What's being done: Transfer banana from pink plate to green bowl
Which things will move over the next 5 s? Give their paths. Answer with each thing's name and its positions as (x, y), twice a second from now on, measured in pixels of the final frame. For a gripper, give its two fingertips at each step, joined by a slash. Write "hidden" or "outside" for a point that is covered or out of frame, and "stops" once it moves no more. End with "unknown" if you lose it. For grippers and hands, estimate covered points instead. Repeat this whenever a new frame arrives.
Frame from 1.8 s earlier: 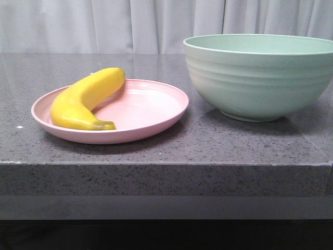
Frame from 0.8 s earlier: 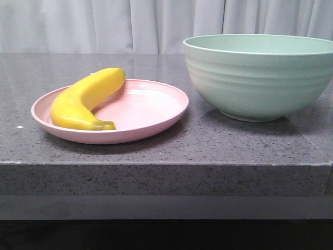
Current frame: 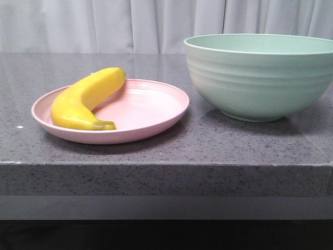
yellow banana: (86, 98) (86, 98) (86, 98) (86, 98) (86, 98) (91, 79) (102, 33) (121, 7) (147, 5) (157, 6) (199, 12)
robot's left gripper: outside outside outside outside/(26, 45) (47, 100)/(87, 99) (59, 113)/(86, 113) (88, 59)/(106, 57) outside outside outside outside

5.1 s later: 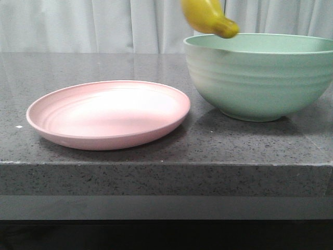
yellow banana: (206, 14) (239, 46) (236, 53) (237, 56) stops

